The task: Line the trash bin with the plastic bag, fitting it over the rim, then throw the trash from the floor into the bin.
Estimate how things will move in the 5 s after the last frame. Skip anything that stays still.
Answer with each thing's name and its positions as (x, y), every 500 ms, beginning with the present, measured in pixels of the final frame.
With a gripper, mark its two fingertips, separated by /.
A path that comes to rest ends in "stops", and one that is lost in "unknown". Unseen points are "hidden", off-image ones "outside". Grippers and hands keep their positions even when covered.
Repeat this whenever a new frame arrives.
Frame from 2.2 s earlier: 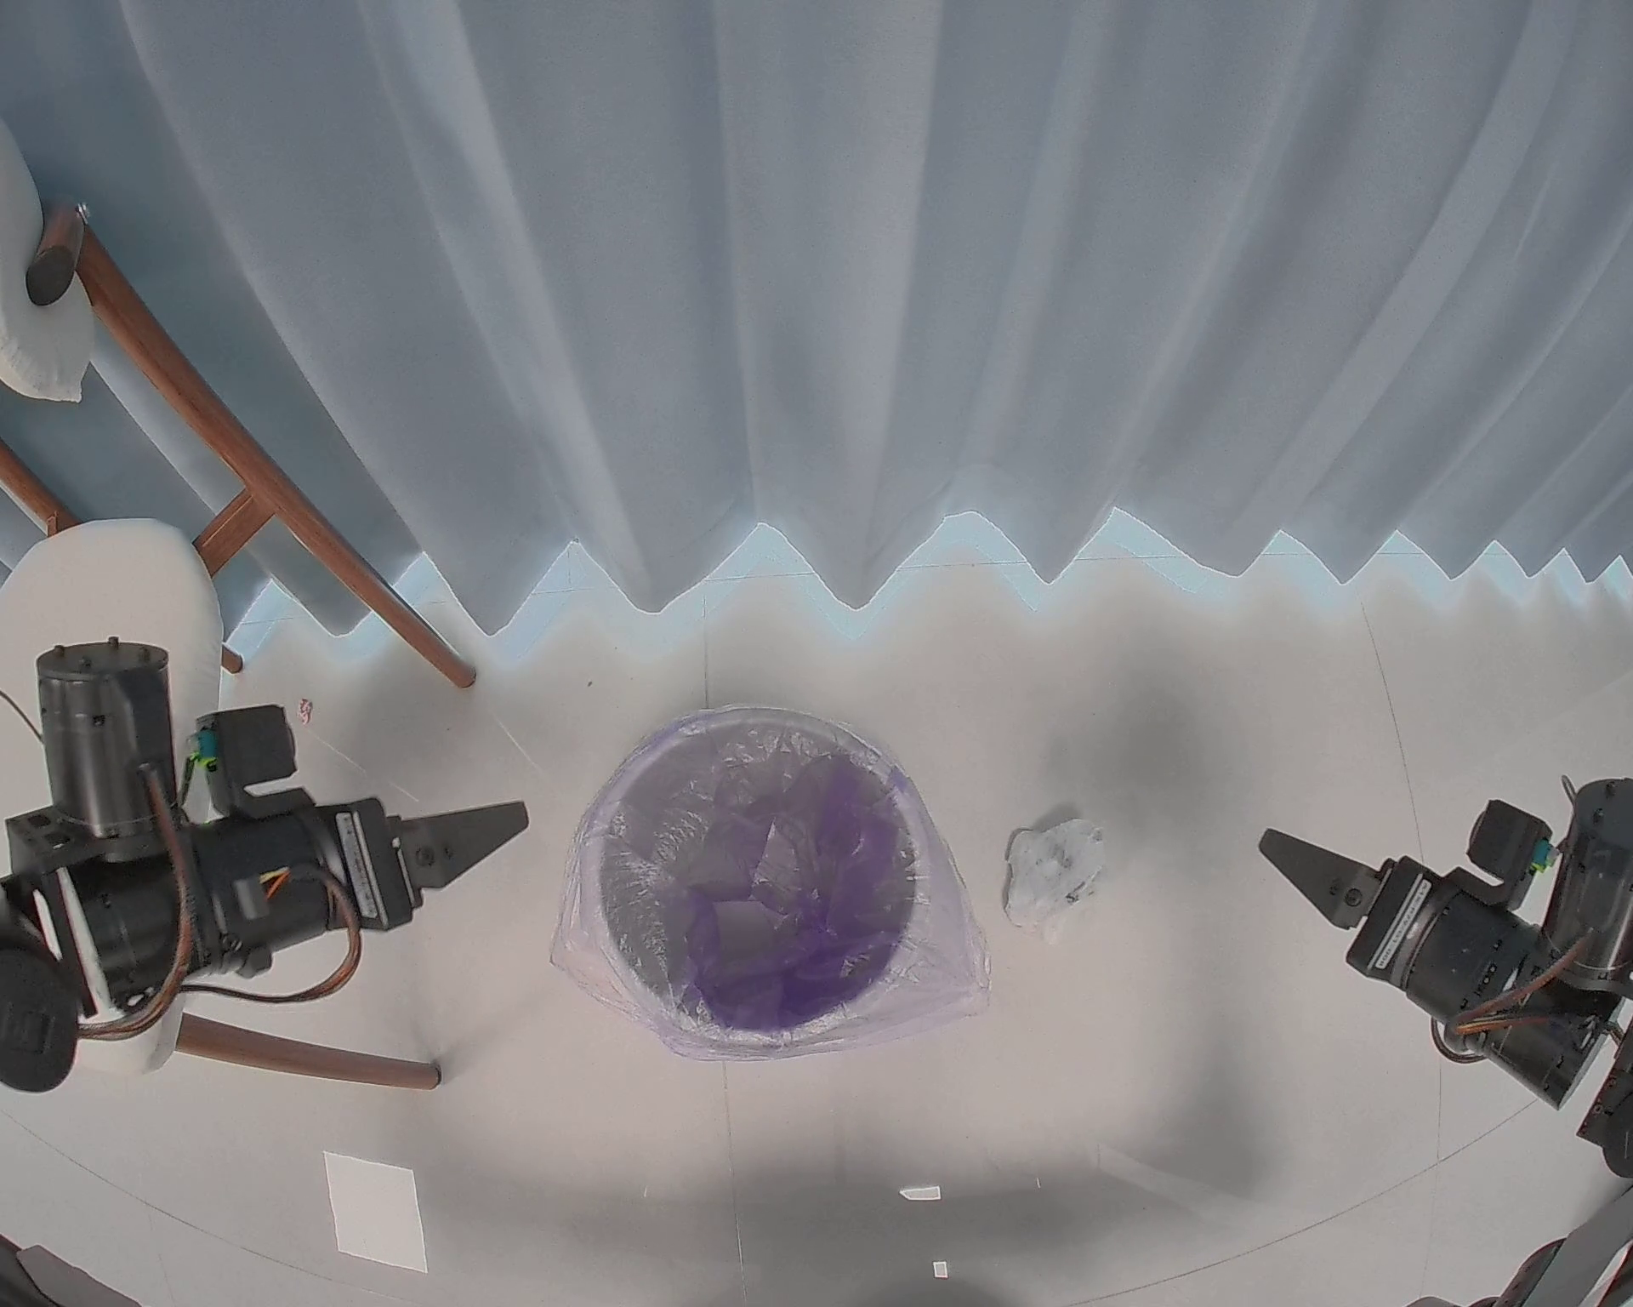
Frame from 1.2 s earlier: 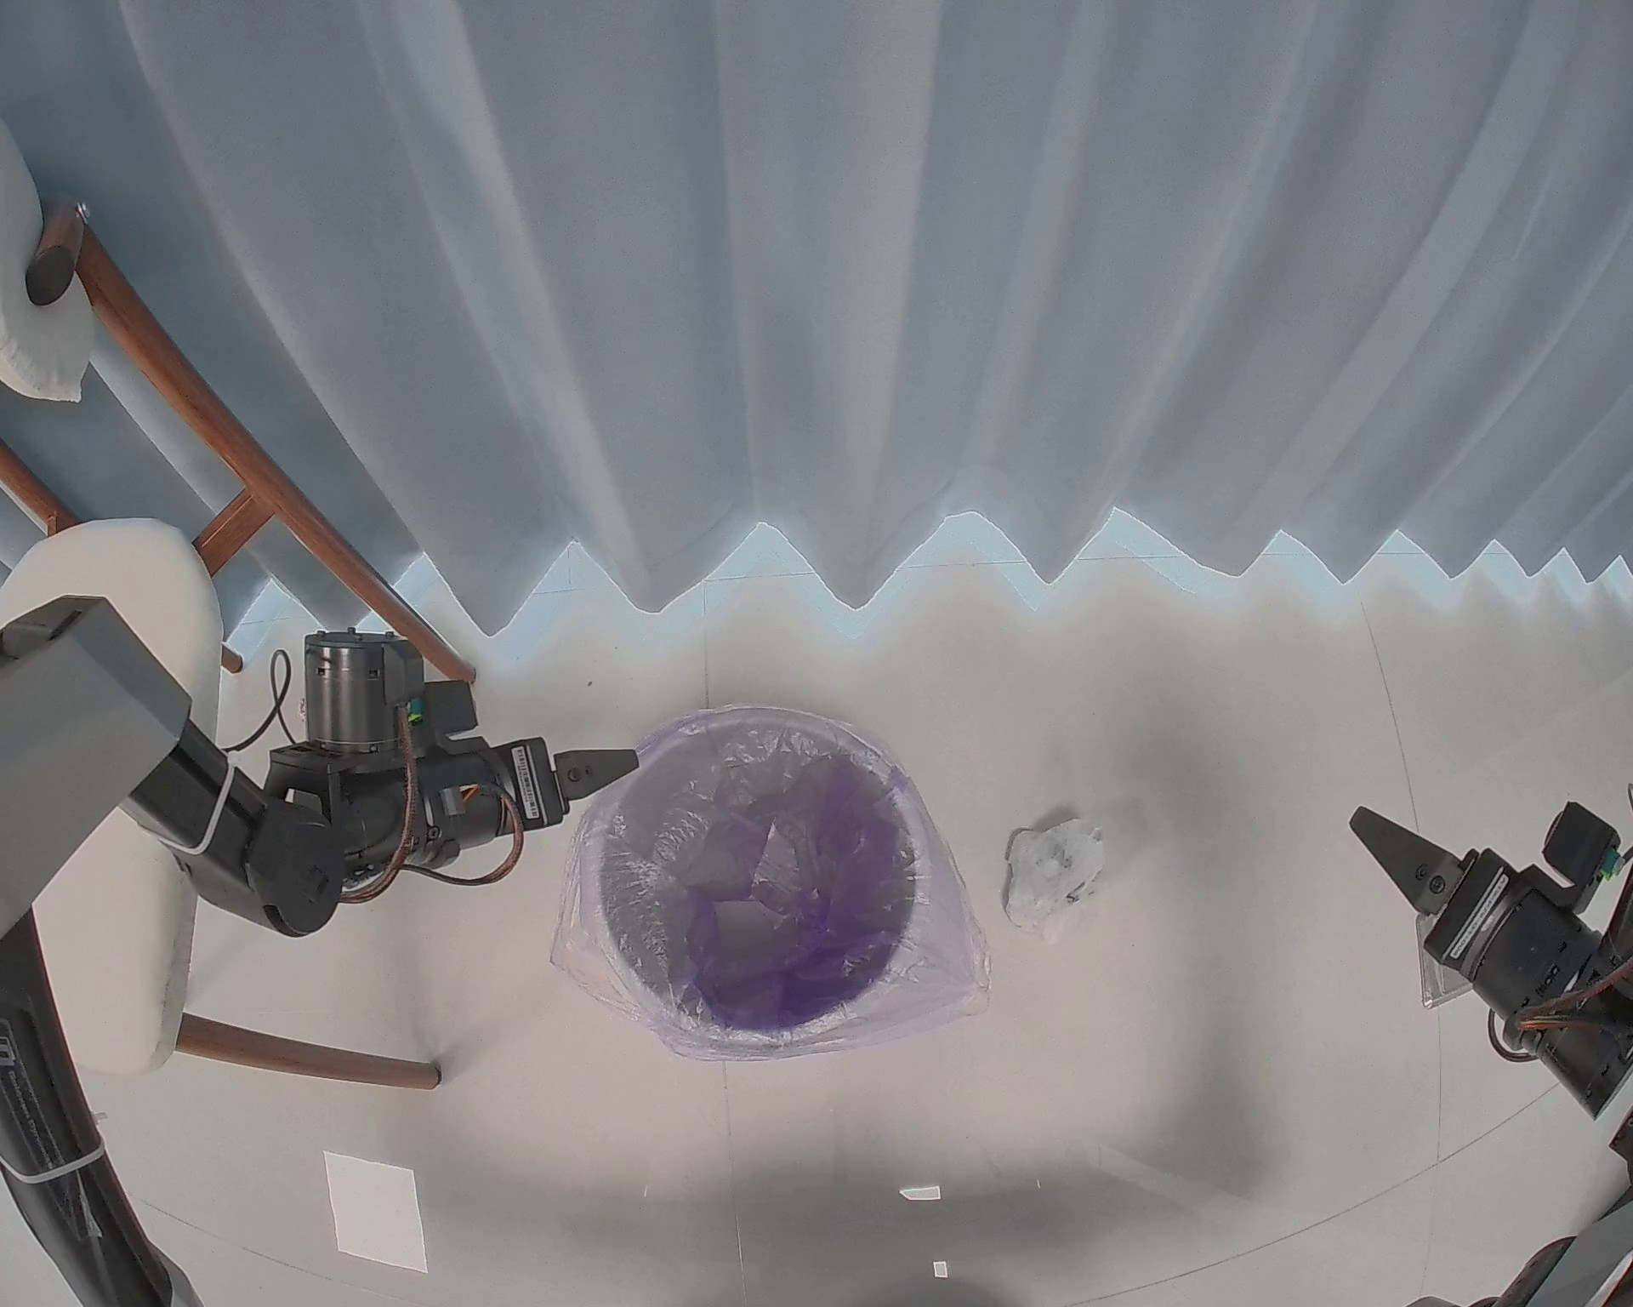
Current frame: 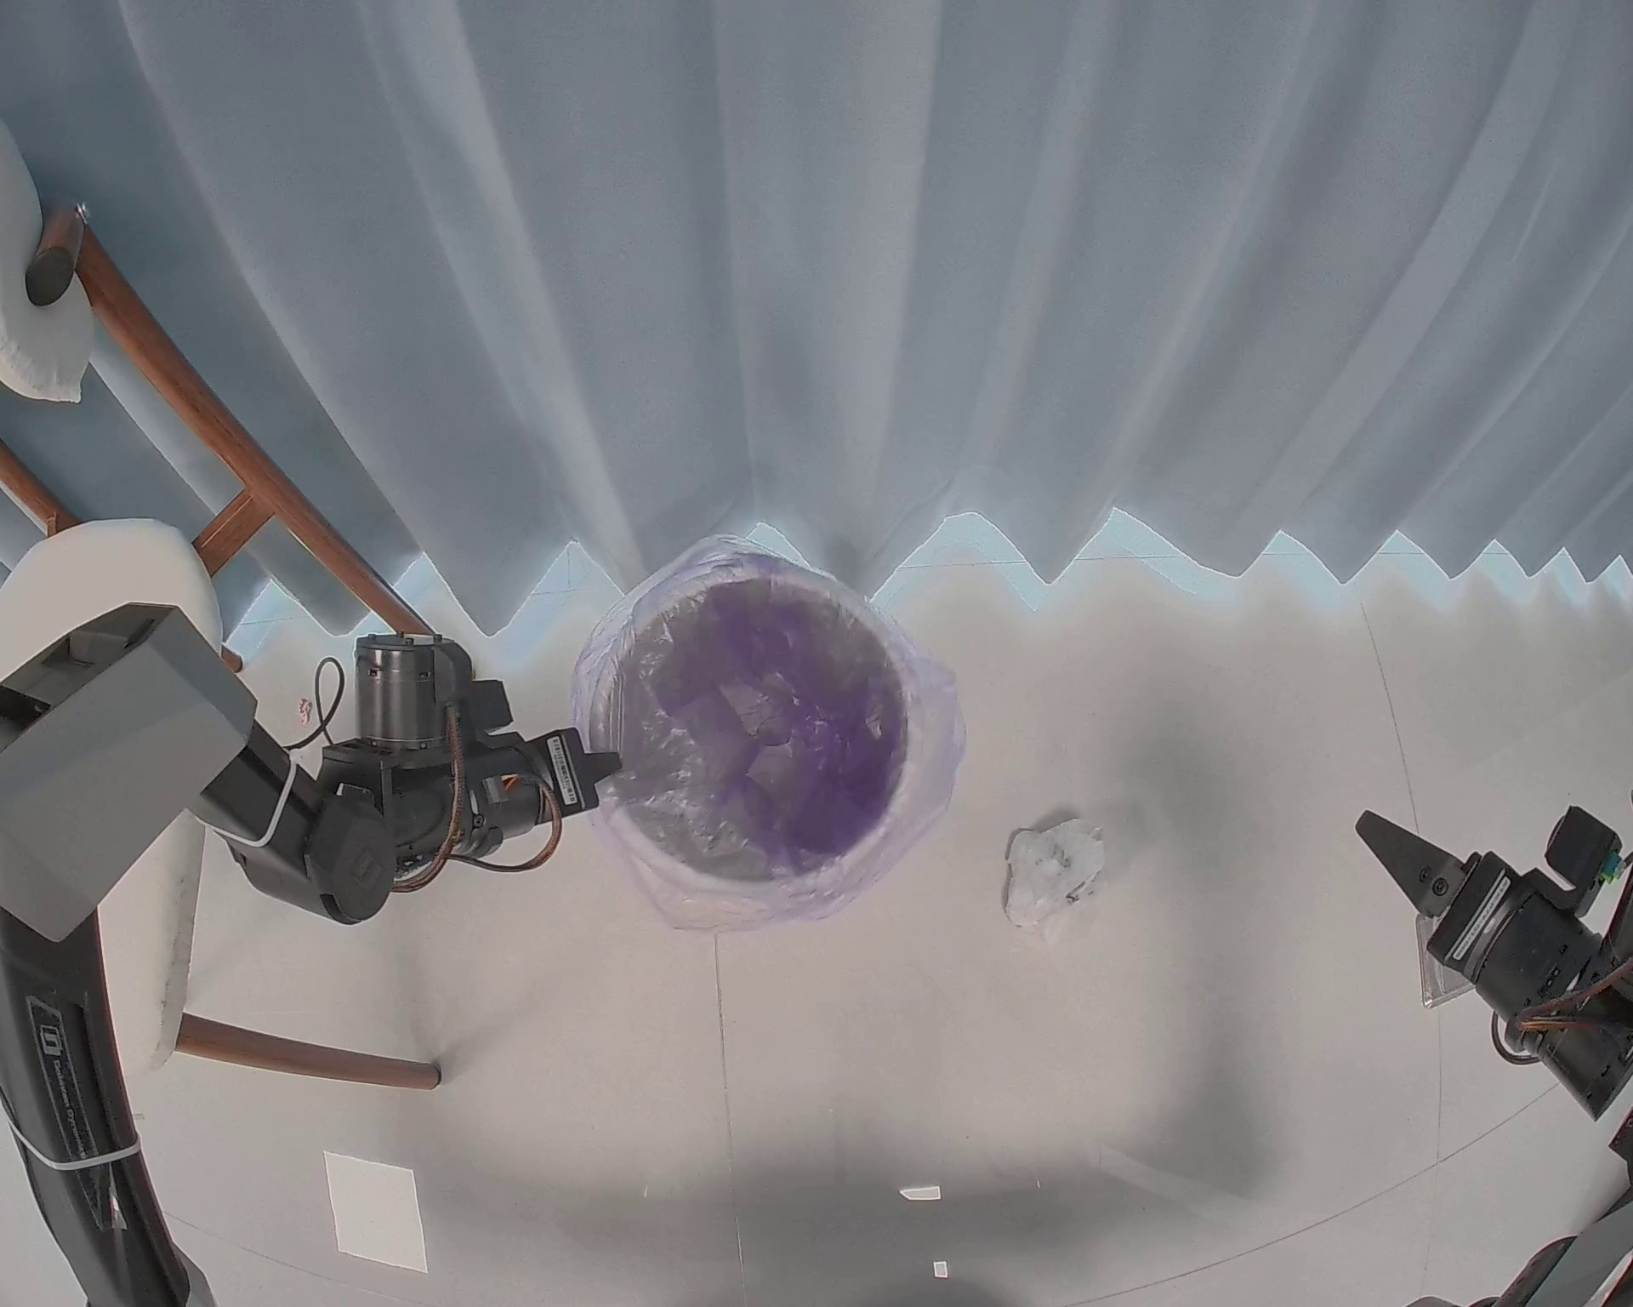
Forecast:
trash bin: (758, 733) (797, 755) (832, 773) (827, 749) (827, 730) stops
purple plastic bag: (763, 738) (798, 759) (829, 781) (827, 764) (827, 748) stops
robot's left gripper: (602, 761)/(614, 757) (648, 815)/(660, 812) (697, 841)/(710, 834) (668, 850)/(722, 823) (635, 821)/(736, 766) (581, 832)/(681, 775) (611, 832)/(708, 778) (652, 820)/(707, 790) (673, 816)/(677, 814) (660, 850)/(664, 847) (662, 862)/(666, 860)
robot's right gripper: (1362, 833)/(1429, 876) (1360, 842)/(1428, 883) (1358, 851)/(1427, 891) (1330, 844)/(1407, 876) (1296, 837)/(1380, 867) (1281, 859)/(1367, 883) (1281, 867)/(1368, 890) (1281, 869)/(1368, 892) (1280, 873)/(1367, 895) (1282, 882)/(1370, 903) (1289, 898)/(1375, 918)

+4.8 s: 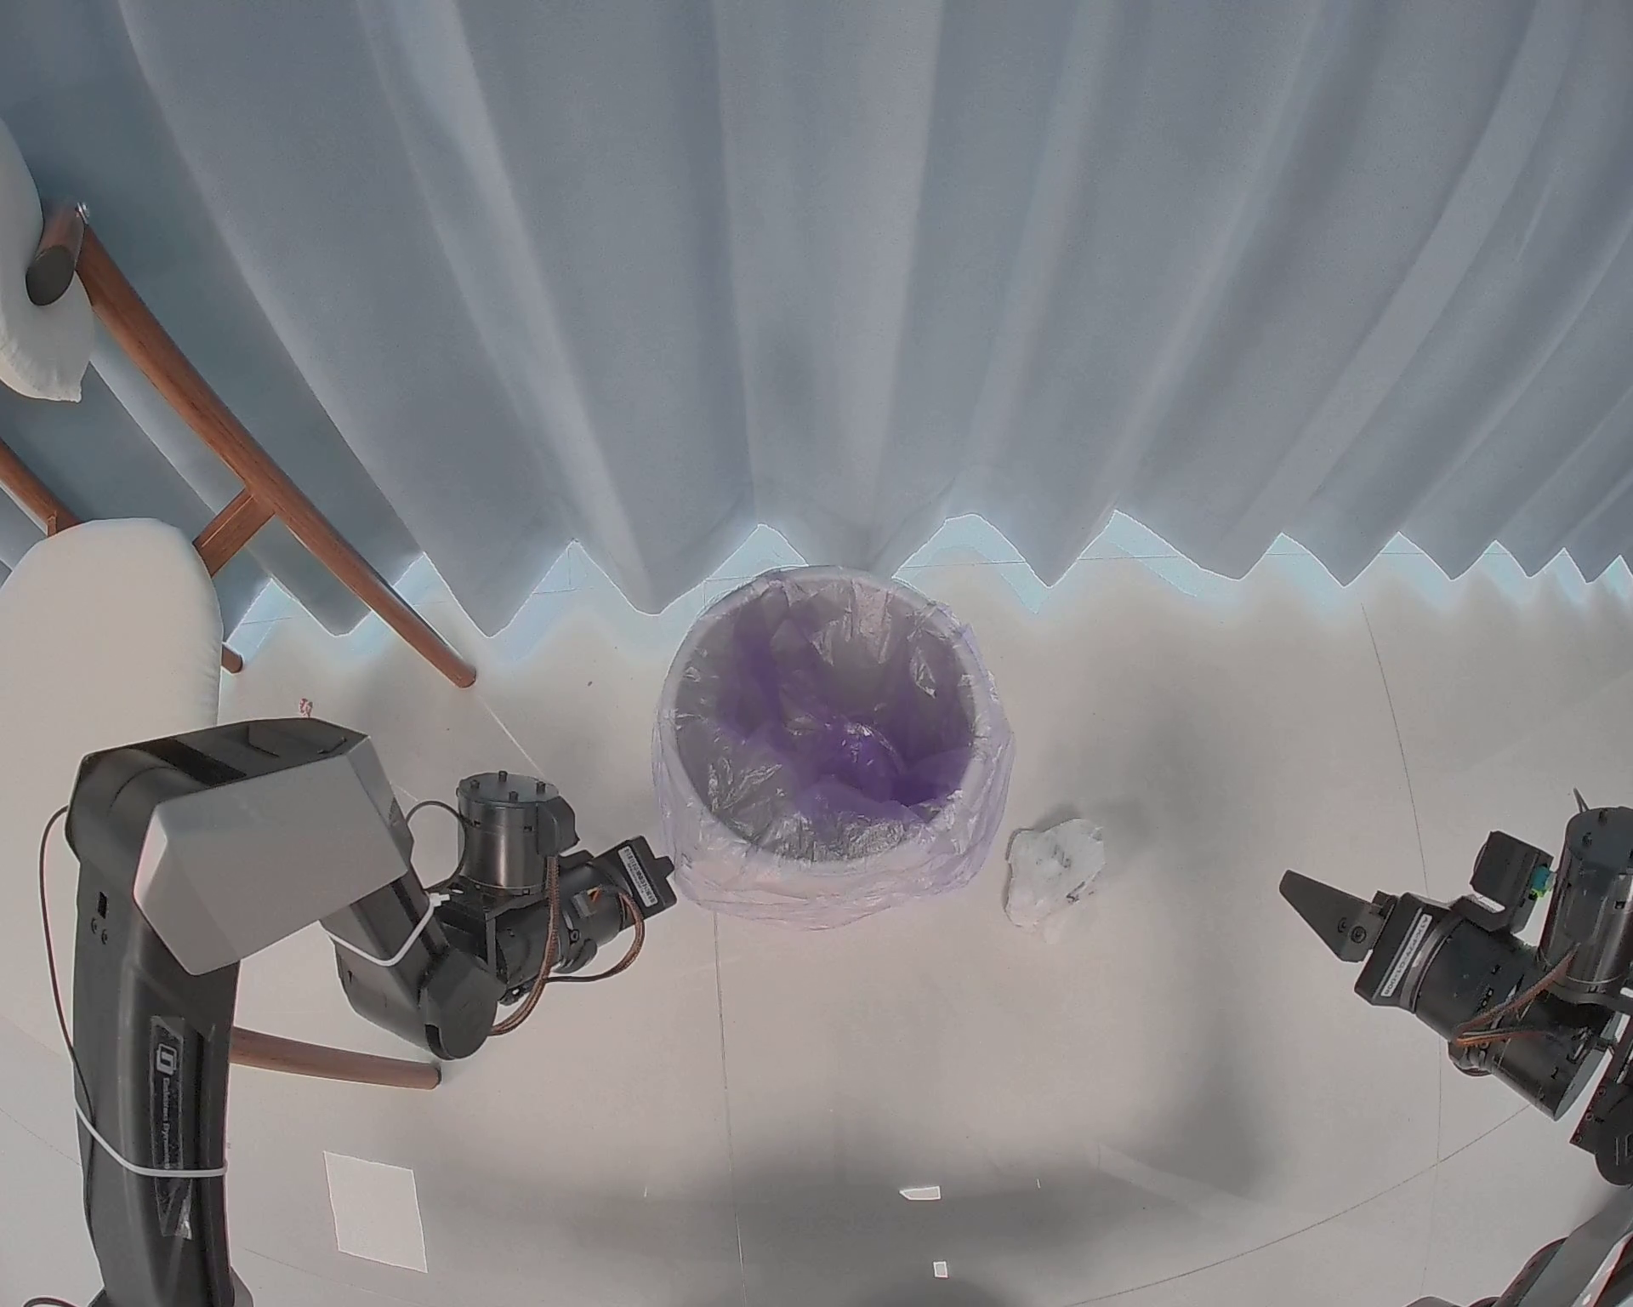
robot's left gripper: (664, 862)/(668, 859) (658, 853)/(662, 851) (621, 894)/(694, 854) (526, 818)/(626, 757) (285, 704)/(376, 669) (190, 656)/(280, 607) (170, 651)/(258, 599) (155, 652)/(242, 598) (145, 663)/(231, 615) (242, 713)/(349, 696) (504, 742)/(629, 695)
robot's right gripper: (1285, 891)/(1372, 912) (1293, 909)/(1379, 928) (1283, 909)/(1371, 929) (1183, 886)/(1278, 910) (1034, 827)/(1124, 853) (980, 795)/(1066, 824) (1000, 816)/(1009, 819) (994, 809)/(999, 810) (953, 829)/(1036, 845) (1042, 872)/(1133, 902) (1172, 833)/(1248, 890)

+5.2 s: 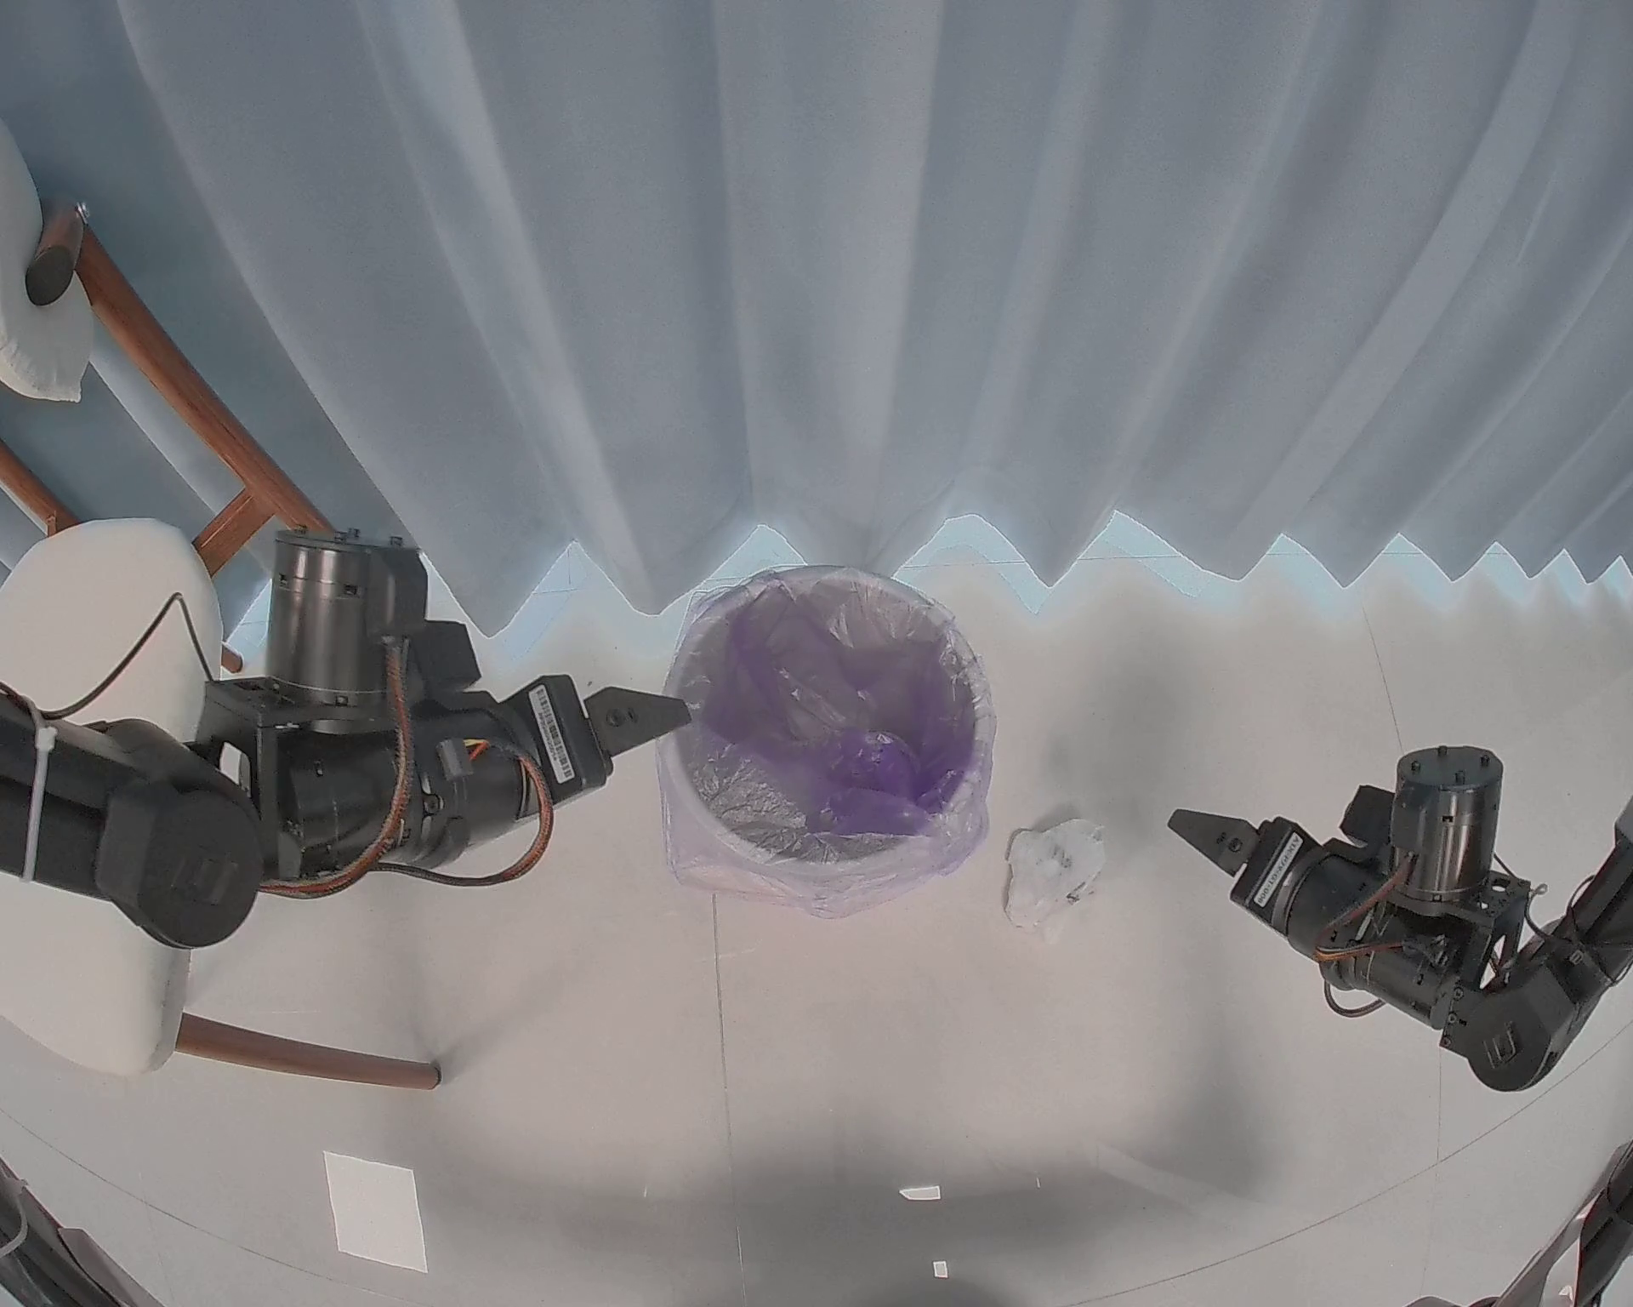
trash bin: (827, 730) (827, 730) (827, 730) (827, 730) (880, 789) (933, 848) (950, 873) (958, 880) (969, 884) (981, 887) (987, 851)
purple plastic bag: (824, 740) (824, 740) (824, 740) (824, 740) (869, 805) (915, 870) (932, 896) (940, 903) (946, 906) (952, 908) (960, 873)
robot's left gripper: (560, 773)/(680, 710) (507, 738)/(621, 673) (399, 689)/(503, 622) (378, 683)/(479, 614) (382, 685)/(484, 617) (423, 758)/(524, 702) (561, 850)/(668, 830) (582, 876)/(692, 856) (558, 899)/(666, 872) (515, 916)/(615, 886) (461, 873)/(536, 817)
robot's right gripper: (1172, 829)/(1251, 887) (1023, 702)/(1128, 751) (907, 781)/(1023, 796) (925, 778)/(967, 783) (966, 740)/(981, 742) (1060, 791)/(1073, 791) (1093, 823)/(1106, 822) (1093, 815)/(1106, 812) (1100, 809)/(1111, 807) (1124, 804)/(1133, 803) (1133, 793)/(1143, 796)

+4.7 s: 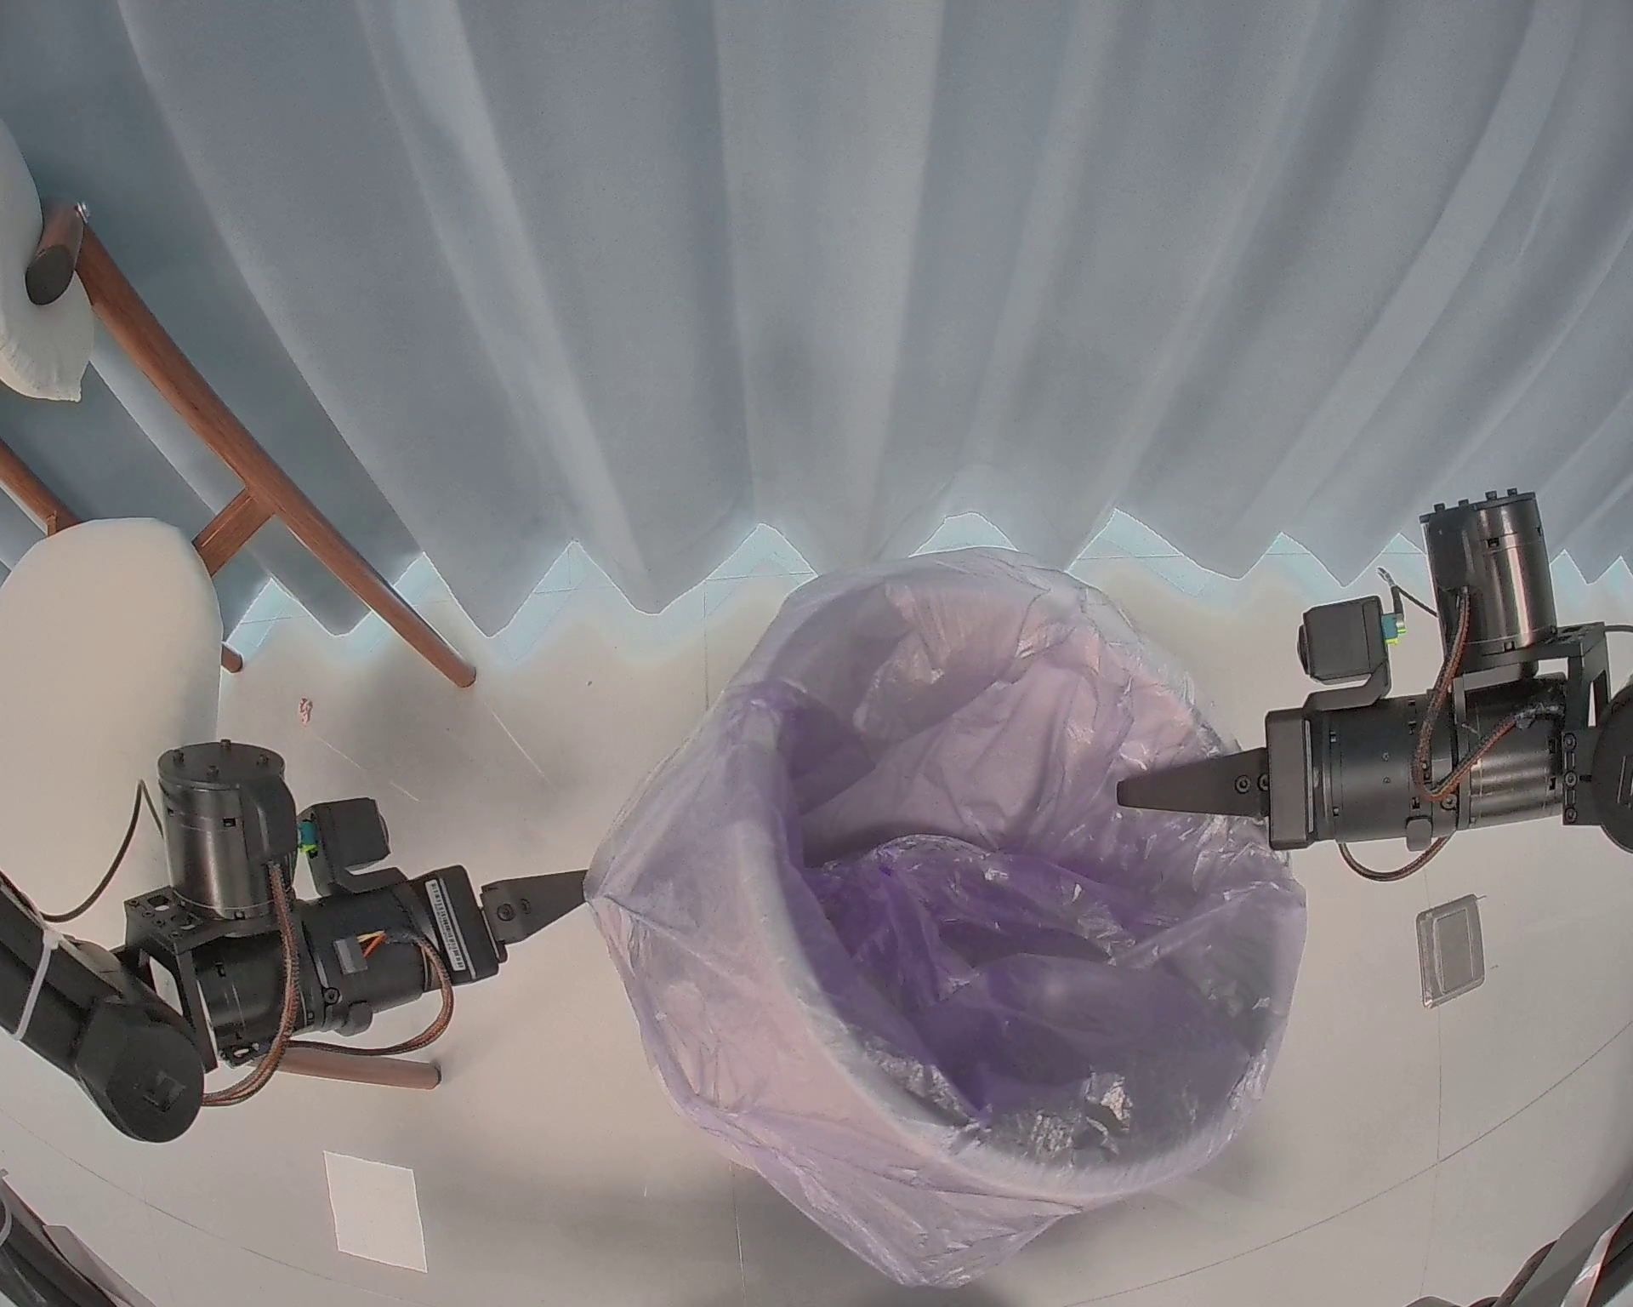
trash bin: (985, 888) (987, 839) (983, 854) (965, 895) (944, 922) (935, 941) (917, 964) (822, 944) (750, 983) (738, 996) (753, 919)
purple plastic bag: (954, 909) (967, 860) (981, 861) (965, 894) (944, 920) (935, 939) (917, 962) (825, 940) (758, 974) (746, 986) (758, 917)
robot's left gripper: (498, 906)/(594, 876) (448, 846)/(511, 779) (550, 862)/(656, 831) (661, 910)/(803, 891) (686, 925)/(826, 918) (754, 931)/(774, 931) (729, 945)/(749, 944) (619, 928)/(637, 929) (588, 894)/(600, 903) (600, 897)/(611, 908) (588, 834)/(601, 841)
robot's right gripper: (1127, 805)/(1136, 804) (1142, 787)/(1154, 790) (1121, 794)/(1138, 792) (1095, 814)/(1113, 808) (1082, 834)/(1100, 827) (1065, 851)/(1102, 835) (1049, 891)/(1183, 837) (1161, 809)/(1259, 820) (1193, 901)/(1285, 897) (1118, 1009)/(1217, 964) (1103, 1091)/(1205, 1044)

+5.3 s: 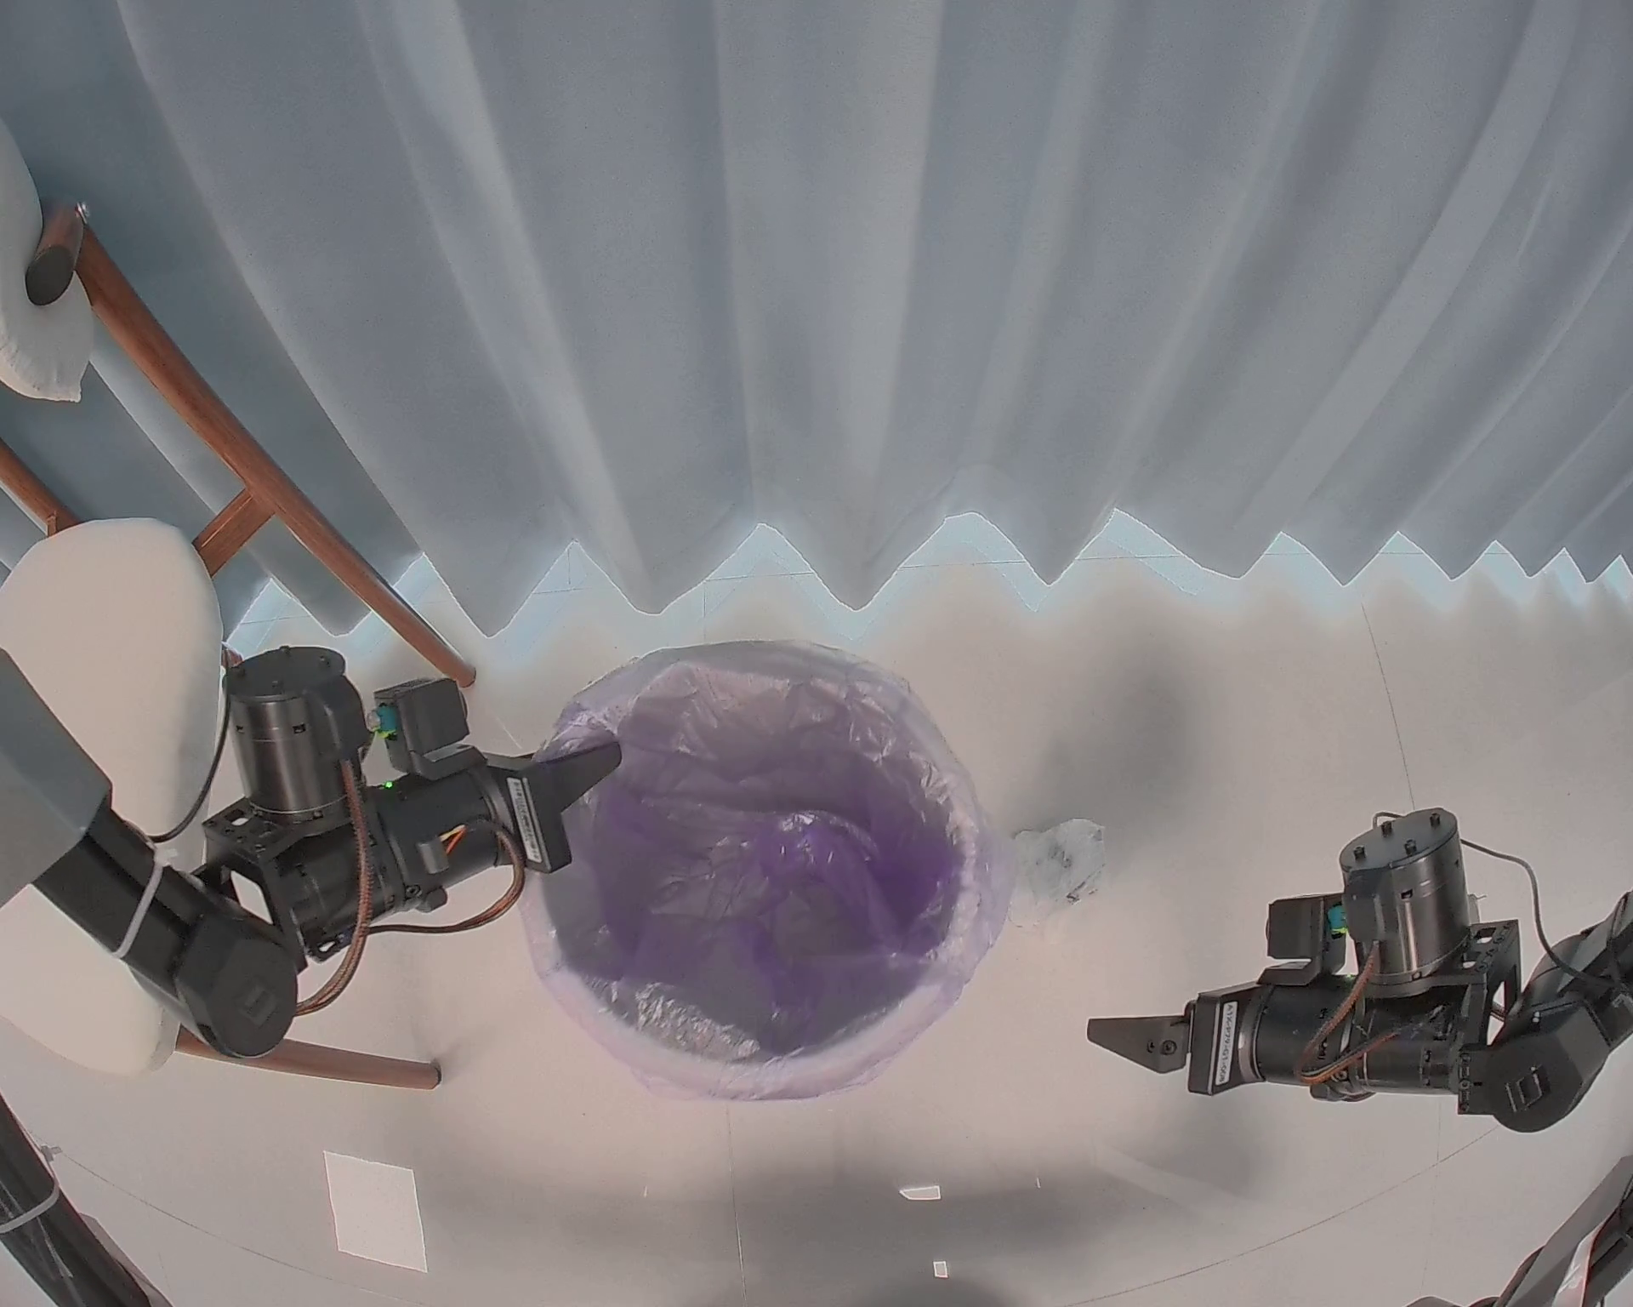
trash bin: (763, 868) (817, 841) (823, 865) (809, 868) (809, 868) (788, 835) (750, 774) (737, 758) stops
purple plastic bag: (766, 870) (818, 845) (824, 870) (811, 873) (811, 873) (793, 842) (755, 784) (742, 767) stops
robot's left gripper: (599, 744)/(613, 746) (682, 750)/(696, 750) (657, 774)/(751, 775) (599, 743)/(714, 740) (559, 883)/(680, 899) (503, 828)/(629, 832) (443, 792)/(567, 780) (409, 794)/(530, 780) (352, 798)/(466, 779) (294, 764)/(397, 733) (285, 769)/(377, 732)
robot's right gripper: (1094, 1039)/(1200, 1014) (1059, 944)/(1163, 953) (1041, 953)/(1143, 964) (1014, 966)/(1116, 974) (944, 1024)/(1051, 1019) (892, 953)/(997, 955) (876, 825)/(976, 840) (885, 856)/(982, 863) (928, 859)/(1022, 870) (946, 847)/(1046, 869) (1054, 916)/(1171, 933)

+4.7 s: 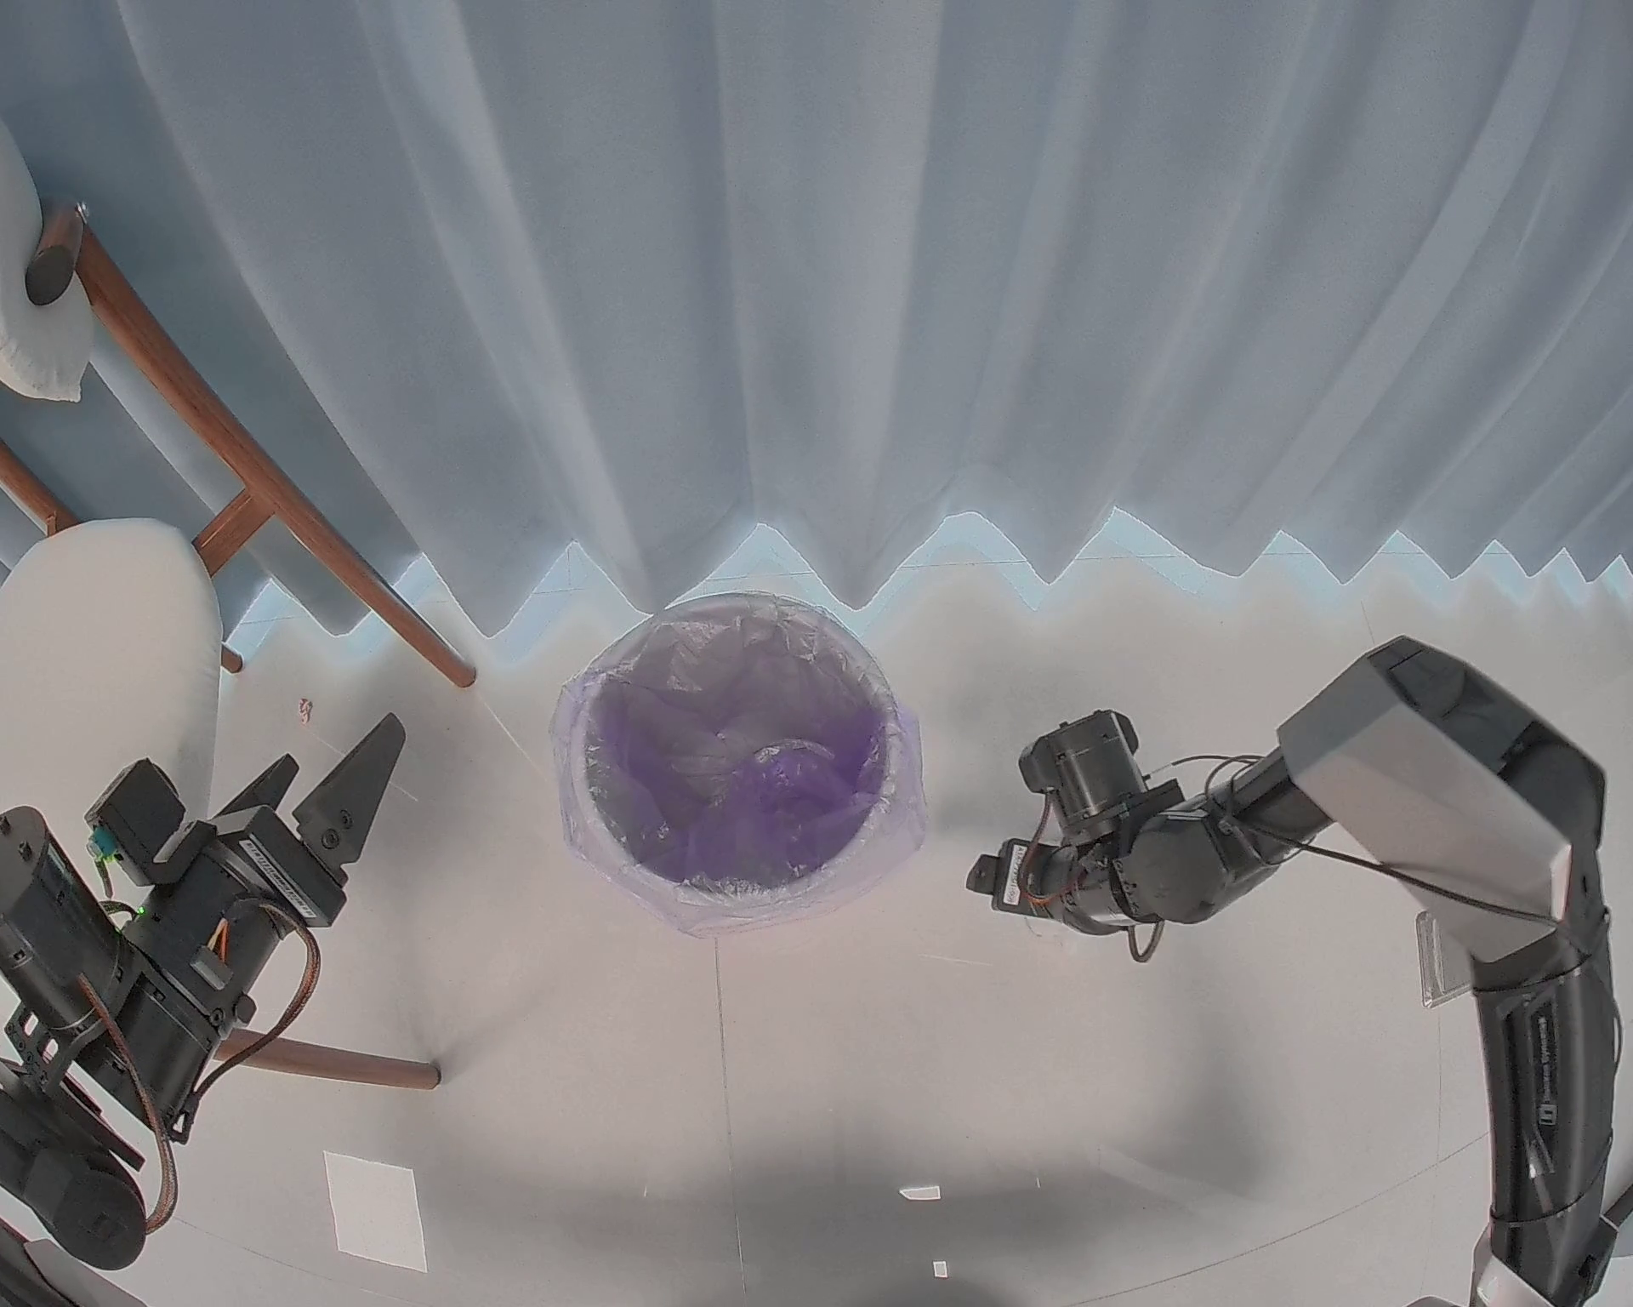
crumpled white paper: (1061, 876) (1077, 883) (1077, 883) (1077, 883) (1077, 883) (1078, 884) (1093, 845) (1046, 636) (855, 362) (768, 554) (771, 673)
robot's left gripper: (288, 759)/(388, 723) (281, 778)/(367, 741) (263, 793)/(343, 755) (265, 826)/(351, 793) (285, 868)/(366, 829) (295, 887)/(370, 844) (284, 882)/(357, 836) (279, 879)/(355, 836) (244, 855)/(317, 814) (195, 831)/(257, 781) (165, 839)/(225, 783)
robot's right gripper: (976, 887)/(1083, 906) (1136, 912)/(1254, 932) (1309, 921)/(1401, 947) (1199, 874)/(1303, 892) (1127, 813)/(1223, 826) (1099, 871)/(1191, 870) (1119, 874)/(1126, 874) (1127, 622)/(1135, 623) (891, 347)/(903, 348) (797, 548)/(810, 546) (774, 686)/(785, 683)

